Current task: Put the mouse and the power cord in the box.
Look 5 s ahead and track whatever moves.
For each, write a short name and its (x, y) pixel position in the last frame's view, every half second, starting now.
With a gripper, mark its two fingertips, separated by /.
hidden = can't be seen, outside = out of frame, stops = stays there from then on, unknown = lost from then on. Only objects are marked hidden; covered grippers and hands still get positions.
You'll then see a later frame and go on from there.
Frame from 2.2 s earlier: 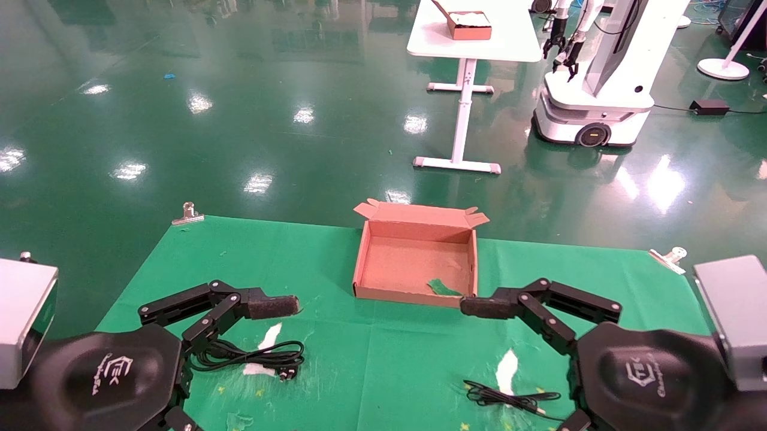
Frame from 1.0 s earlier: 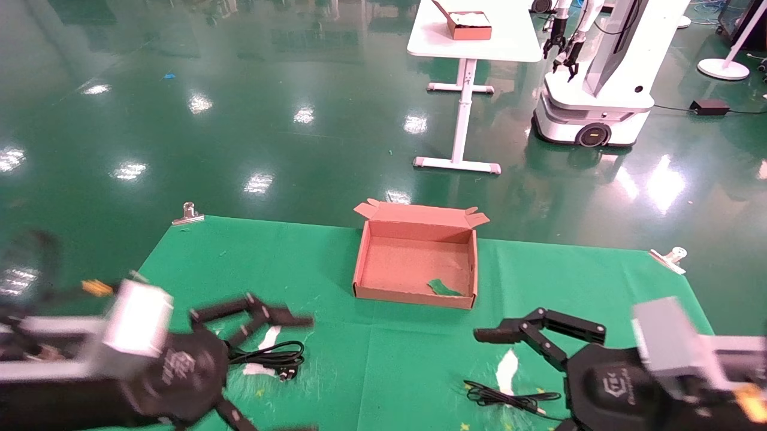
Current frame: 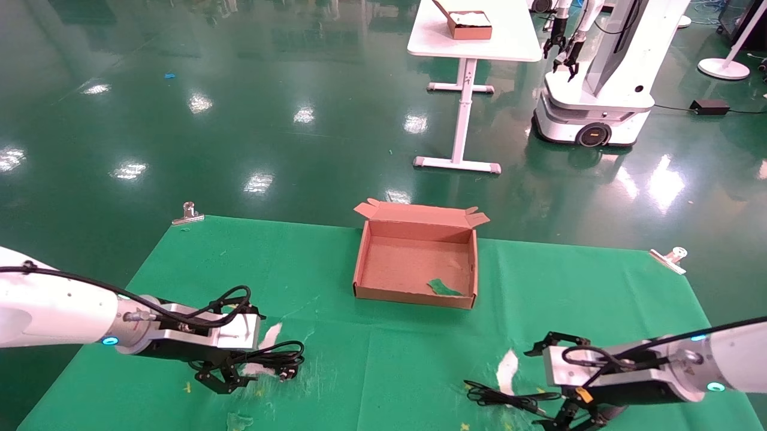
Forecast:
black bundled power cord: (248, 357) (248, 357) (248, 357) (249, 357) (251, 359) (270, 315) (301, 239) (342, 155) (342, 145) (358, 178) (410, 227)
black wired mouse: (518, 402) (518, 402) (518, 402) (517, 401) (515, 398) (507, 349) (496, 271) (458, 252) (426, 262) (430, 262) (439, 262)
robot's left gripper: (255, 375)/(265, 328) (244, 383)/(256, 336) (240, 383)/(252, 339) (246, 376)/(254, 346) (251, 366)/(254, 355) (246, 358)/(247, 352) (275, 266)/(274, 260) (352, 147)/(349, 141) (343, 158)/(340, 153) (354, 184)/(352, 178) (415, 232)/(413, 225)
robot's right gripper: (531, 406)/(527, 355) (528, 414)/(524, 363) (528, 412)/(524, 365) (524, 404)/(521, 373) (521, 394)/(520, 382) (539, 371)/(539, 366) (551, 262)/(551, 257) (450, 210)/(451, 205) (428, 255)/(430, 251) (449, 243)/(452, 236) (551, 163)/(563, 143)

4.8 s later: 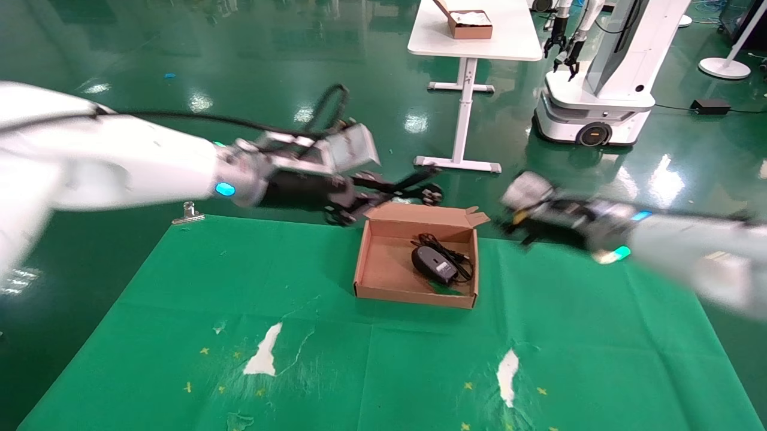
black bundled power cord: (386, 194) (446, 277) (422, 249) (418, 251) (415, 278) stops
robot's left gripper: (389, 205)/(388, 199) (437, 271)/(435, 265) (416, 256)/(414, 250) (415, 243)/(413, 236) (419, 274)/(411, 257) (424, 318)/(405, 285) (406, 337)/(383, 290) (351, 366)/(336, 295) outside/(285, 323) stops
robot's right gripper: (504, 197)/(510, 185) (617, 153)/(636, 117) (665, 188)/(688, 135) (602, 176)/(622, 120) (544, 192)/(561, 134) (514, 221)/(532, 162) (490, 262)/(508, 199) (474, 328)/(488, 250) (468, 415)/(473, 311) stops

